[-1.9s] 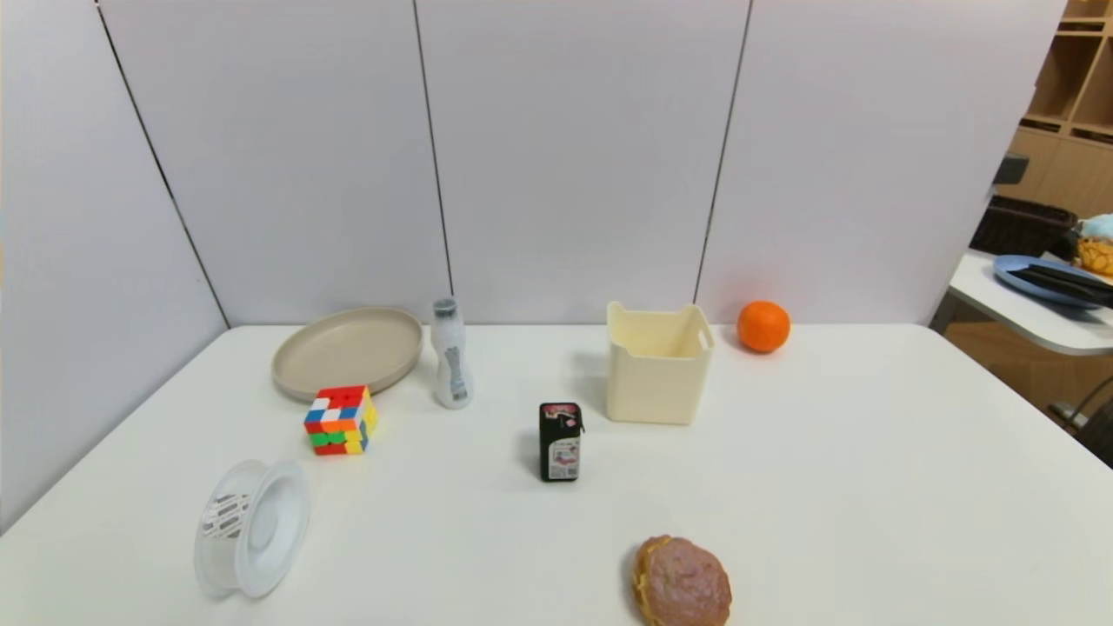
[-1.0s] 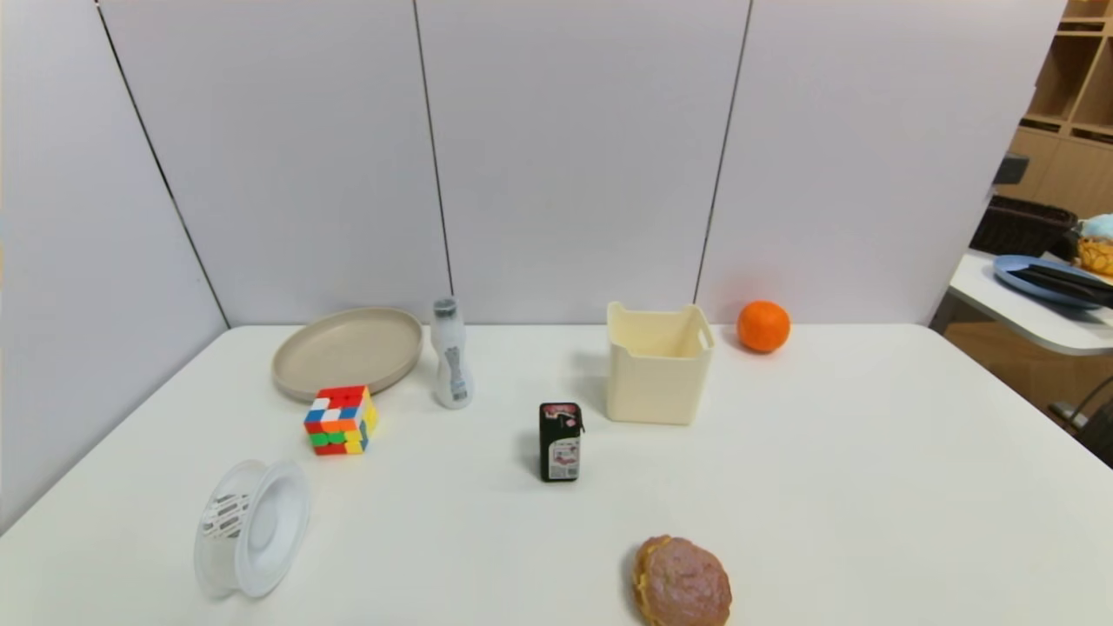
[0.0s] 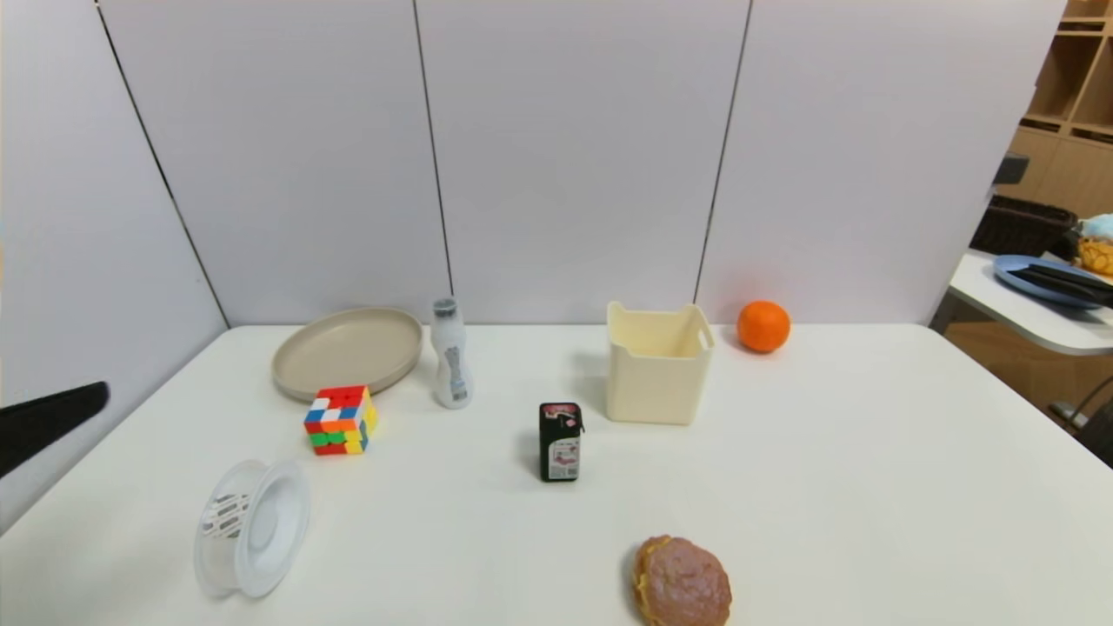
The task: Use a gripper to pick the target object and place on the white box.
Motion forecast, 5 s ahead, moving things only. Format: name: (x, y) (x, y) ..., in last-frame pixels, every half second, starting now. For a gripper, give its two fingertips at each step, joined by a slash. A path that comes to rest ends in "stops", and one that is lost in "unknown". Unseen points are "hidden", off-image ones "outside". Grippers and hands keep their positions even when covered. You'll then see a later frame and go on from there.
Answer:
white plastic spool: (252, 529) (252, 529) (252, 529) (252, 529) (252, 529) (252, 529) (254, 528) (259, 510) (267, 433) (385, 295) (520, 147)
robot's left gripper: outside/(92, 384) (174, 416)/(270, 441) (206, 474)/(296, 498) (207, 498)/(297, 522) (218, 511)/(305, 536) (223, 514)/(309, 539) (250, 512)/(293, 524) (253, 519)/(281, 527) (263, 436)/(292, 444) (317, 240)/(345, 248) (509, 112)/(536, 117)

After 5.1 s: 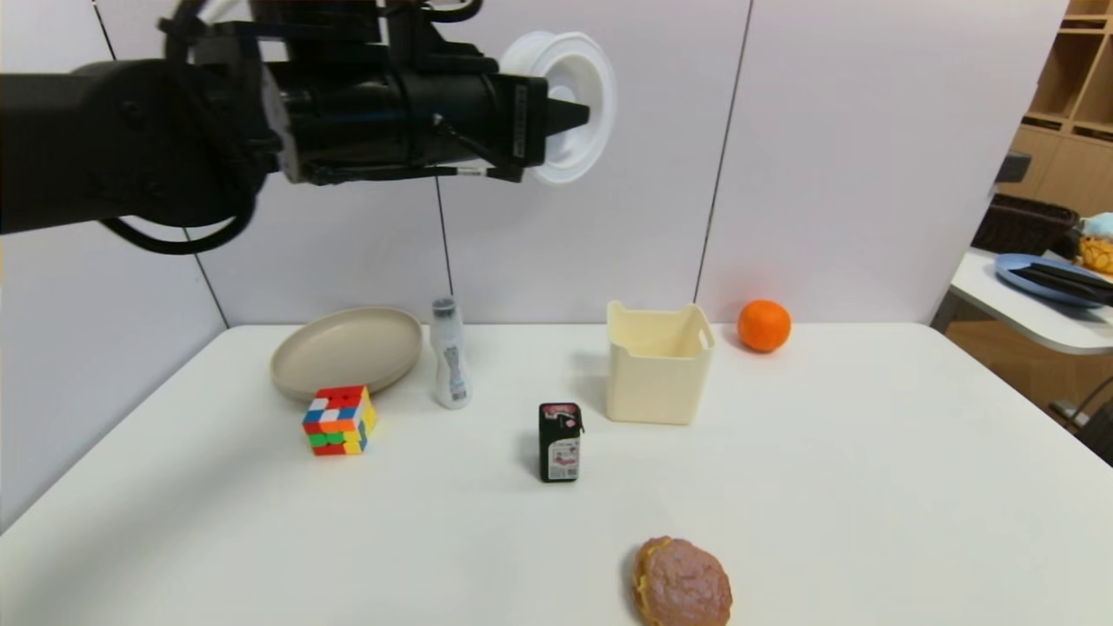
white plastic spool: (556, 108) (672, 157) (673, 246) (669, 290) (664, 327) (659, 362) stops
robot's left gripper: (560, 103)/(588, 108) (677, 159)/(704, 166) (673, 249)/(696, 258) (663, 272)/(684, 281) (649, 273)/(695, 293) (569, 261)/(630, 283) (313, 291)/(394, 308) (86, 323)/(211, 331) outside/(81, 486) outside/(68, 593) outside

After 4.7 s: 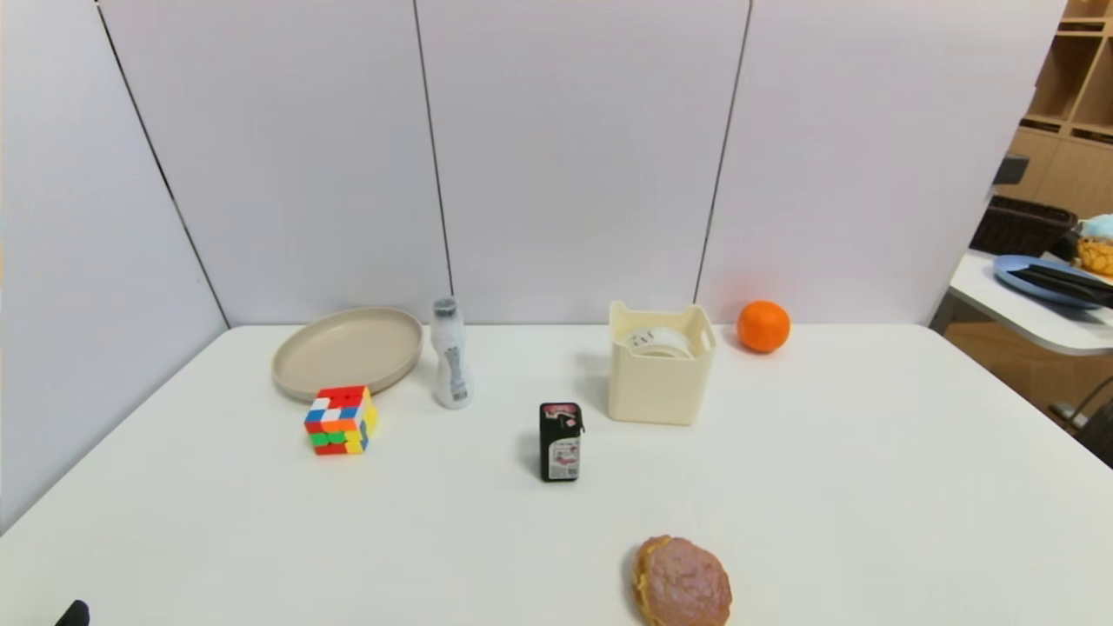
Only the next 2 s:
robot's left gripper: outside/(62, 610) outside stops

